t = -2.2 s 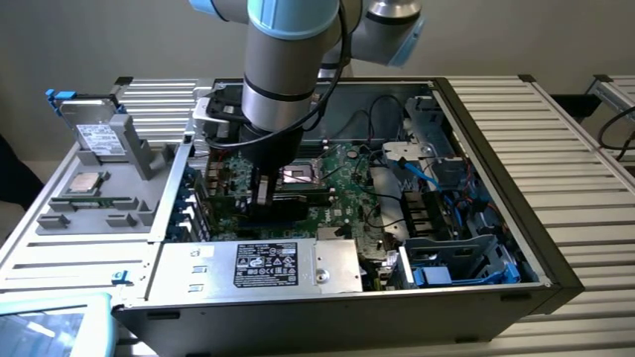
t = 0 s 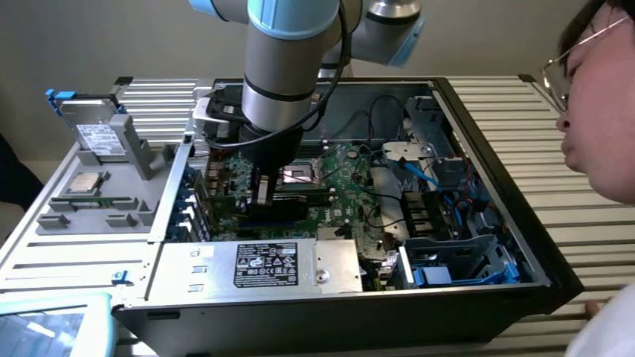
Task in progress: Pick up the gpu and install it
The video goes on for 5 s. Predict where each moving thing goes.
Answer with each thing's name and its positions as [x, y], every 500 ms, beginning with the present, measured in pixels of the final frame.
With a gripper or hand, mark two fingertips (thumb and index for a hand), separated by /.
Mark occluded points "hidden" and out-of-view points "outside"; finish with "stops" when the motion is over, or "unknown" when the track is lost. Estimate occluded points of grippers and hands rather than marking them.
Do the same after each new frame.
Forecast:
human hand: [589, 302]/[612, 299] [606, 308]/[625, 303] [618, 312]/[634, 306] outside outside outside outside outside outside outside outside

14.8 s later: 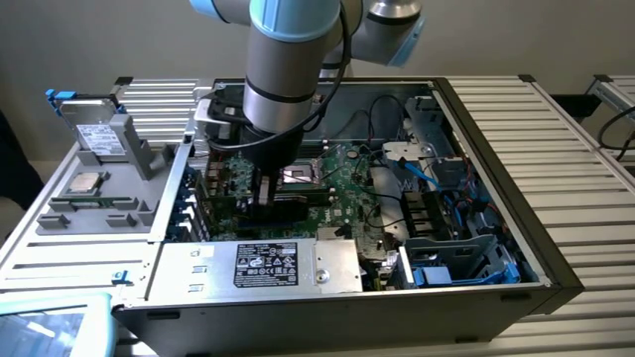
gripper: [260, 203]/[259, 216] [260, 202]/[259, 215] [259, 198]/[258, 212] [258, 192]/[256, 206] [257, 189]/[256, 203] [256, 186]/[255, 199] [255, 187]/[255, 189] [262, 190]/[262, 191] stops

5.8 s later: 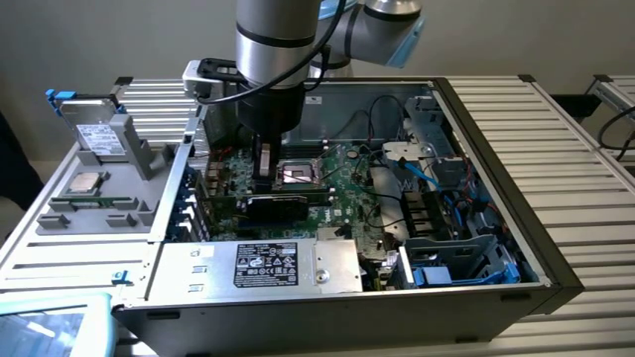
gripper: [263, 189]/[263, 190] [263, 189]/[263, 190] [259, 189]/[258, 190] [257, 189]/[257, 190] [251, 188]/[251, 189] [245, 188]/[245, 189] stops

